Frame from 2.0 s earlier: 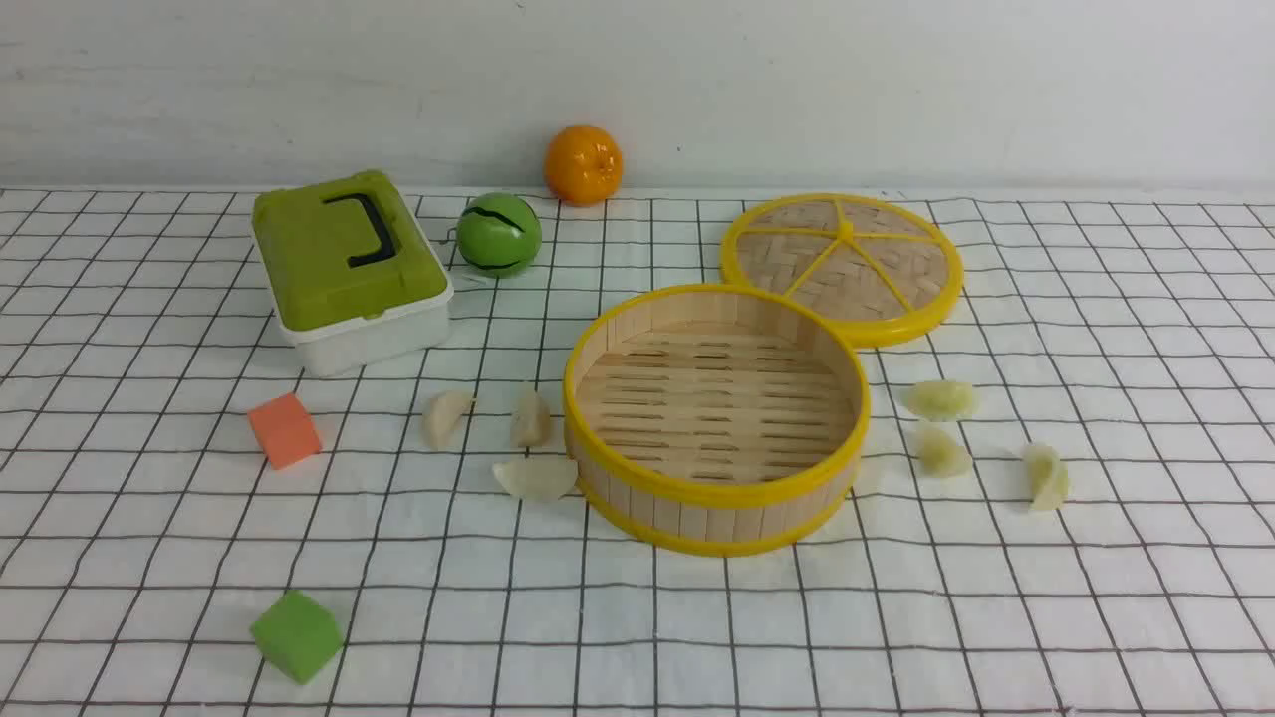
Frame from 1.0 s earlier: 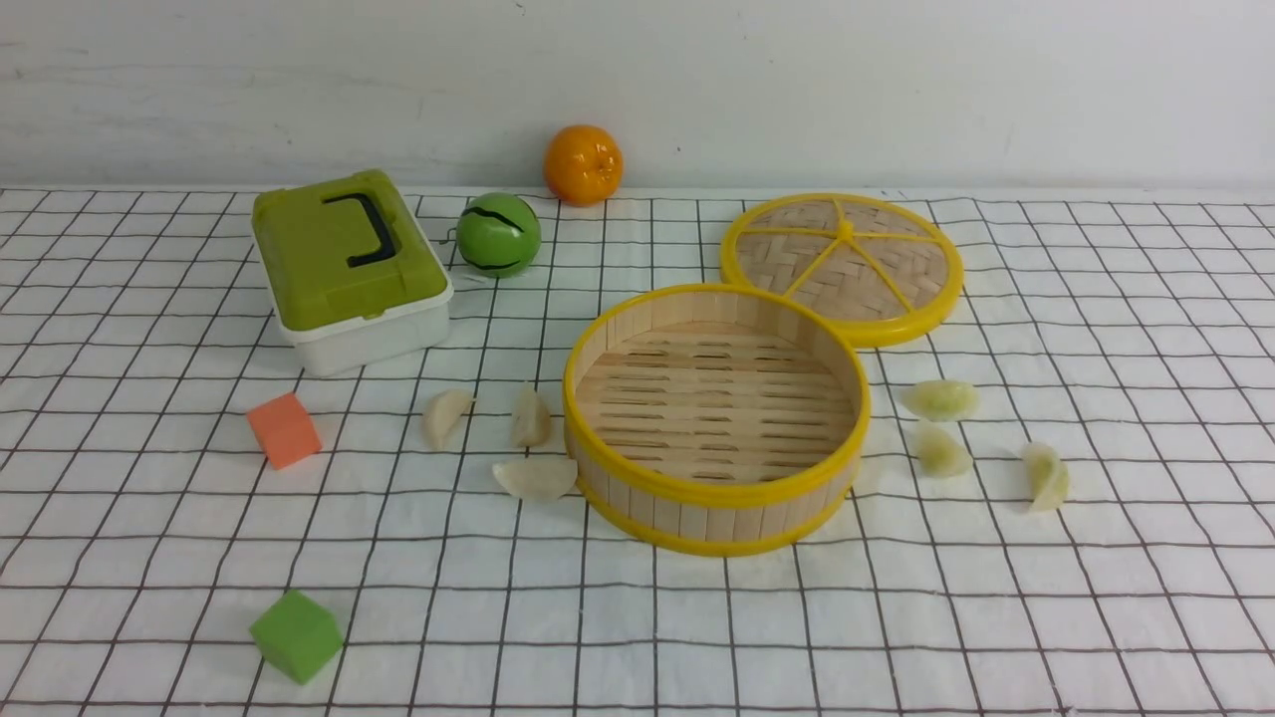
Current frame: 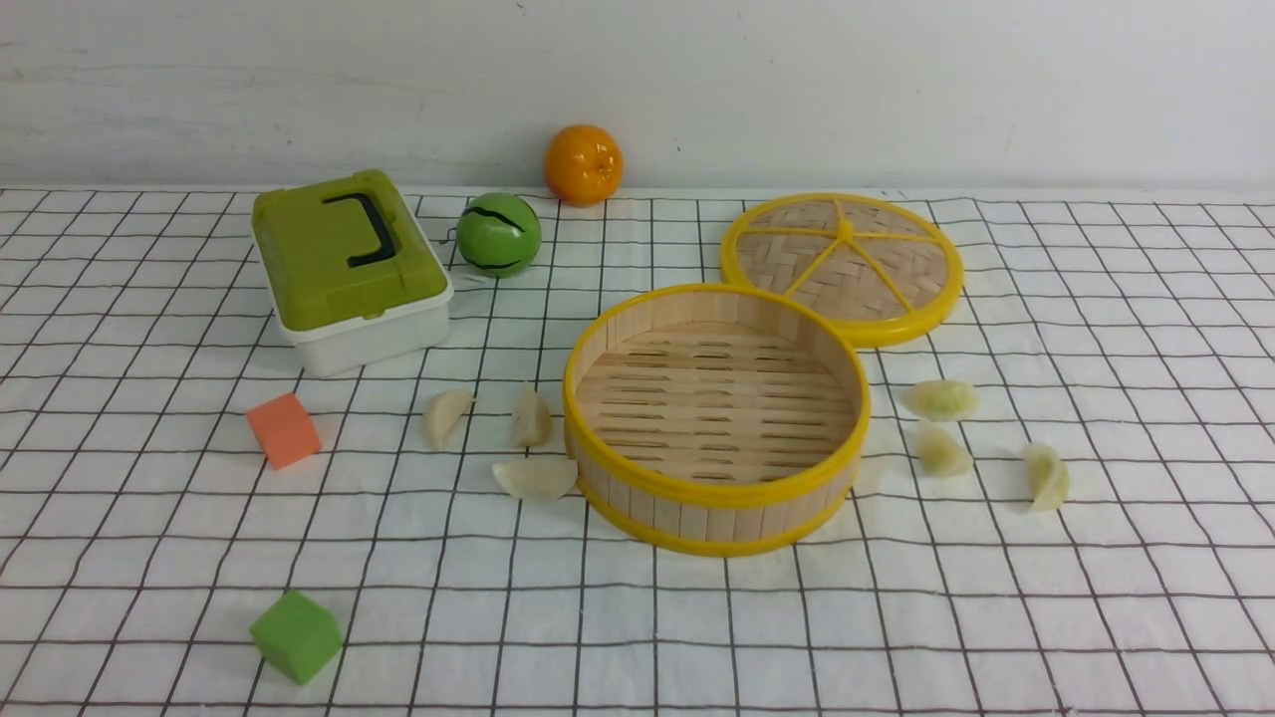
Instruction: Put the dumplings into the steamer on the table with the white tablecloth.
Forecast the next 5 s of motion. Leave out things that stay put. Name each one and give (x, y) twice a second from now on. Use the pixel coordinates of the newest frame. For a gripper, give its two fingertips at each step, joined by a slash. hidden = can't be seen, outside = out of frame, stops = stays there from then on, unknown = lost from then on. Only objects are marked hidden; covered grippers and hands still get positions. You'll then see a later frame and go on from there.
white dumpling: (536, 476) (536, 476) (536, 476) (536, 476) (536, 476) (536, 476) (538, 476) (543, 481) (543, 492) (542, 497) (540, 503)
robot's left gripper: outside outside outside (59, 474)/(59, 474) (426, 512)/(426, 512) (495, 427)/(524, 440) (532, 446)/(558, 487) (544, 464)/(553, 481) (532, 513)/(532, 513) (529, 479)/(542, 483) (529, 485)/(560, 493)
robot's right gripper: outside outside outside outside outside (1045, 696)/(1048, 693) stops

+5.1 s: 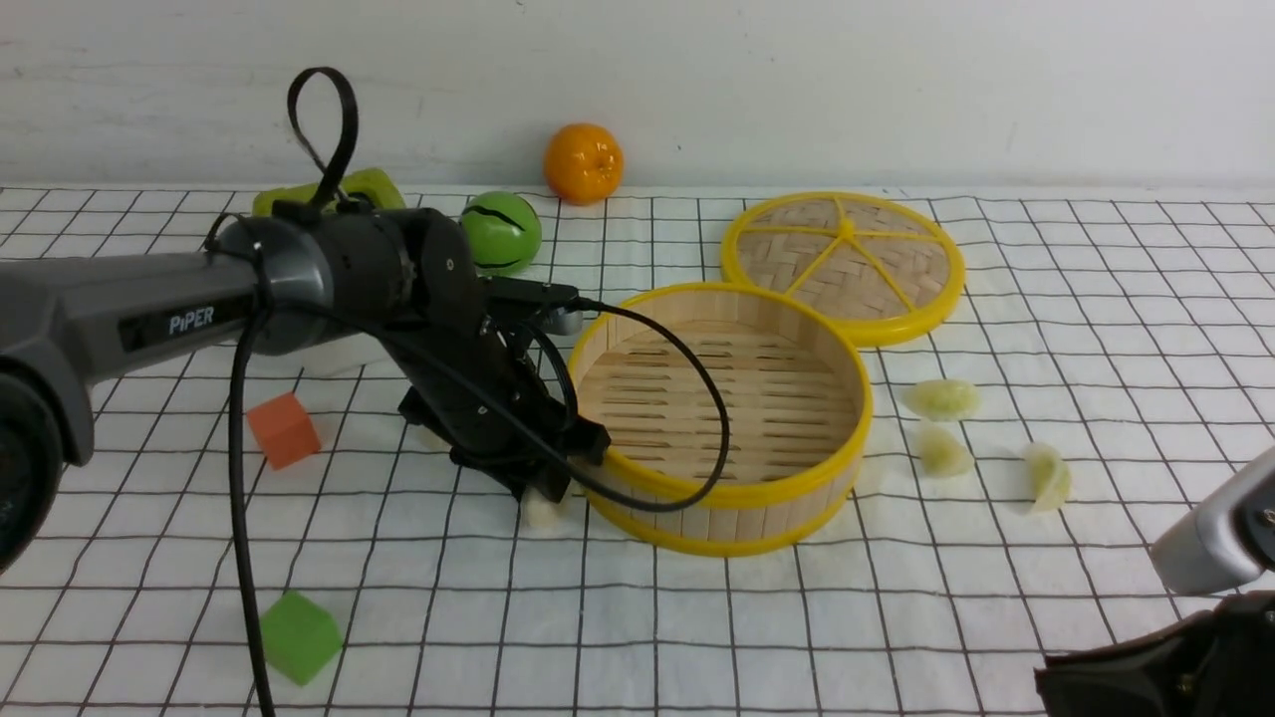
white dumpling: (540, 504) (524, 420) (630, 370) (648, 368) stops
white dumpling: hidden (530, 416) (530, 416) (530, 416) (530, 416) (530, 416) (530, 416) (523, 416) (569, 297) (707, 344) (733, 364)
robot's left gripper: (532, 486)/(558, 492) (509, 403)/(540, 409) (652, 342)/(681, 339) (630, 376)/(673, 375) (517, 235)/(580, 243) (473, 349)/(530, 342) (493, 402)/(543, 396) (507, 423)/(543, 419) (517, 294)/(557, 289) (739, 341)/(779, 342) (708, 365)/(745, 367)

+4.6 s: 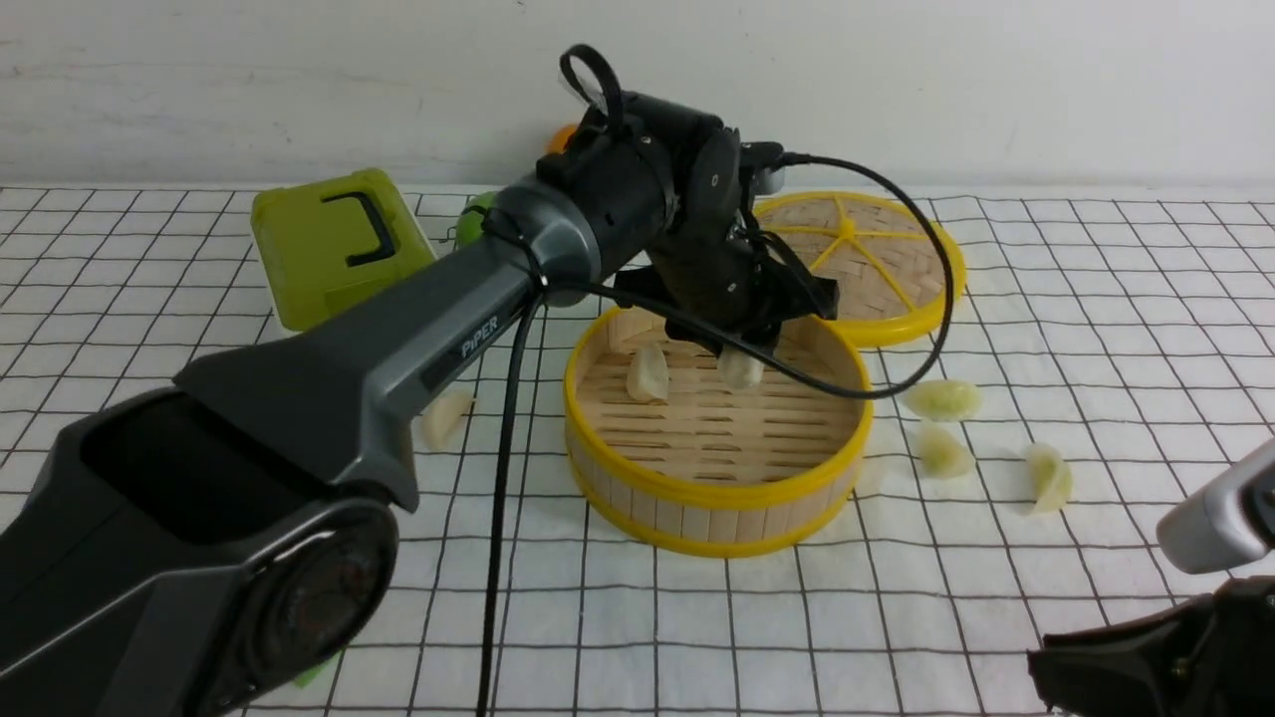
white dumpling: (446, 416) (446, 416) (446, 416) (447, 416) (448, 416) (450, 358) (773, 307) (773, 378) stops
robot's left gripper: (731, 339)/(770, 341) (708, 365)/(748, 368) (583, 162)/(649, 180) (392, 383)/(437, 390) (440, 404)/(469, 409) (446, 345)/(476, 347) (762, 268)/(796, 270) (763, 361)/(794, 361) (735, 236)/(777, 241) outside (12, 414)/(12, 414)
robot's right gripper: (1034, 675)/(1048, 664) (1034, 675)/(1048, 664) (1032, 675)/(1048, 662) (1032, 675)/(1048, 662) (1033, 675)/(1051, 660) (1033, 675)/(1051, 660) (1033, 675)/(1051, 660) (1031, 674)/(1050, 659) (1031, 676)/(1050, 661) (989, 553)/(1040, 536) (942, 438)/(1000, 424)

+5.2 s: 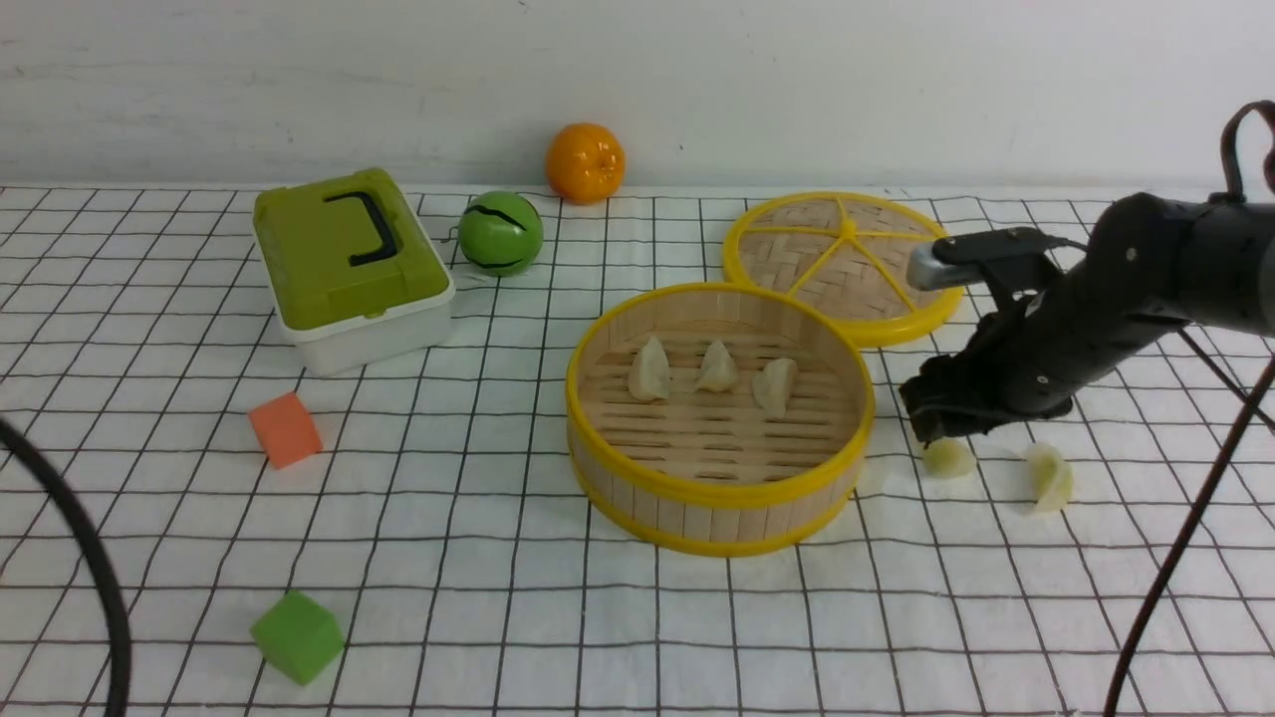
pale green dumpling: (942, 452) (958, 448) hidden hidden (637, 430) stops
robot's left gripper: outside outside outside outside outside outside (1, 613)/(5, 613) (6, 609)/(11, 609) stops
robot's right gripper: (917, 427)/(972, 417) (930, 439)/(961, 433) (706, 337)/(738, 330) (617, 413)/(650, 405) (639, 359)/(706, 347) (960, 389)/(1014, 390) (782, 361)/(782, 361) (681, 421)/(683, 420) (676, 457)/(677, 456) (672, 464)/(673, 462) (649, 461)/(651, 459)

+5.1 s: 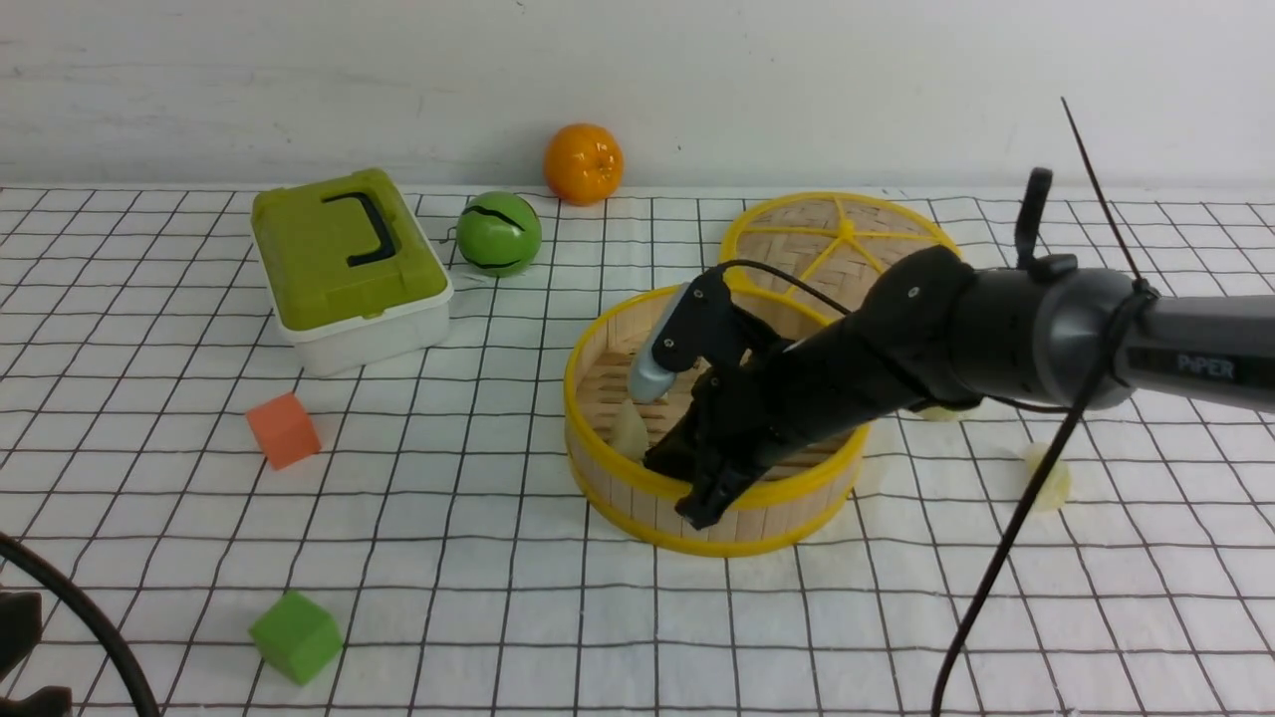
pale green dumpling: (1046, 476) (1046, 476) (1046, 476) (980, 421) (803, 377) (702, 445) stops
pale green dumpling: (940, 400) (940, 400) (940, 400) (940, 400) (940, 400) (940, 400) (940, 400) (950, 400) (960, 399) (970, 398) (773, 396)
robot's left gripper: (5, 612)/(18, 613) (5, 611)/(21, 612) (9, 606)/(28, 607) (8, 606)/(30, 607) (9, 603)/(34, 604) outside/(24, 614) outside/(27, 614) (21, 614)/(52, 617) (45, 622)/(77, 626) (50, 616)/(83, 620) (50, 614)/(85, 619)
robot's right gripper: (655, 470)/(656, 468) (873, 317)/(883, 314) (1018, 455)/(1082, 457) (1028, 460)/(1056, 461) (702, 367)/(729, 361) (681, 432)/(716, 424) (722, 342)/(786, 322) (948, 399)/(988, 361) (915, 410)/(943, 382) (933, 390)/(960, 381) (740, 366)/(767, 369)

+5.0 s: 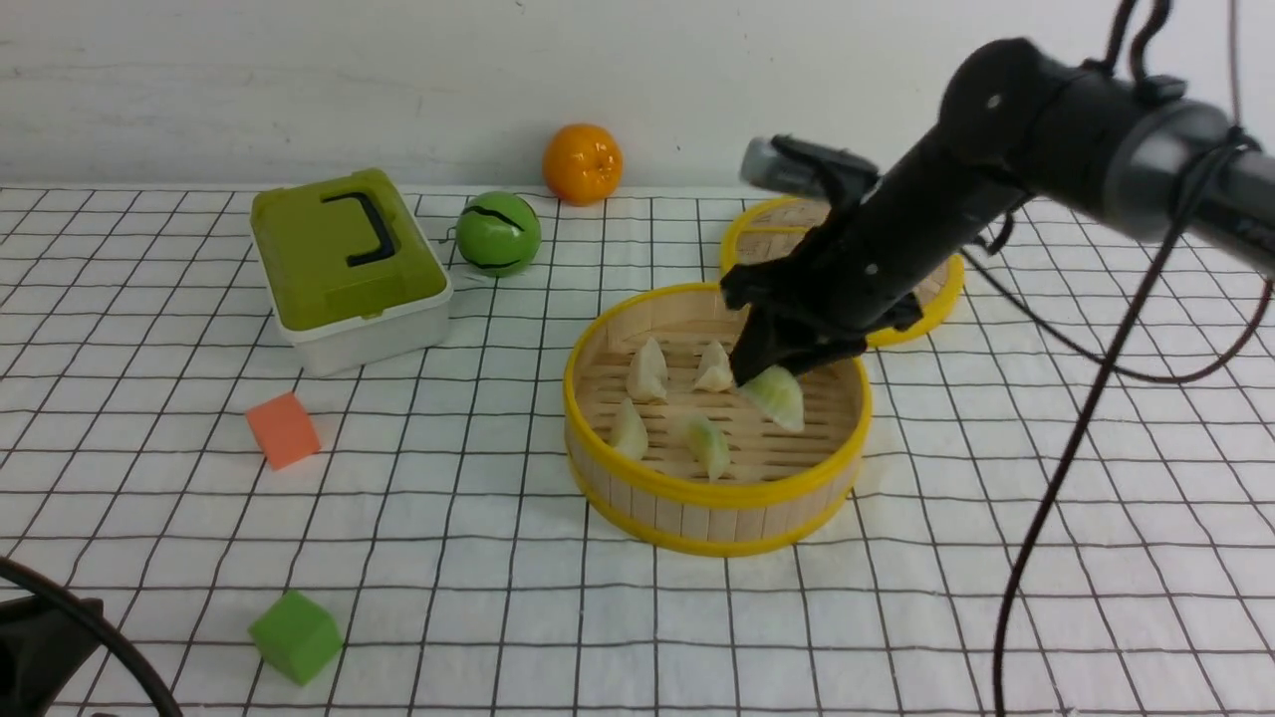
pale green dumpling: (773, 396) (775, 456) stops
robot's left gripper: (50, 614)/(85, 619) (53, 620)/(89, 625) (51, 622)/(89, 627) (48, 623)/(91, 628) (46, 622)/(92, 628) (45, 622)/(94, 629) (43, 622)/(96, 629) (41, 622)/(98, 630) (40, 622)/(99, 630) (37, 622)/(97, 630) outside
robot's right gripper: (740, 366)/(767, 369) (747, 422)/(788, 426) (810, 233)/(862, 229) outside (1257, 435)/(1258, 435) (1195, 678)/(1197, 677) outside outside stops

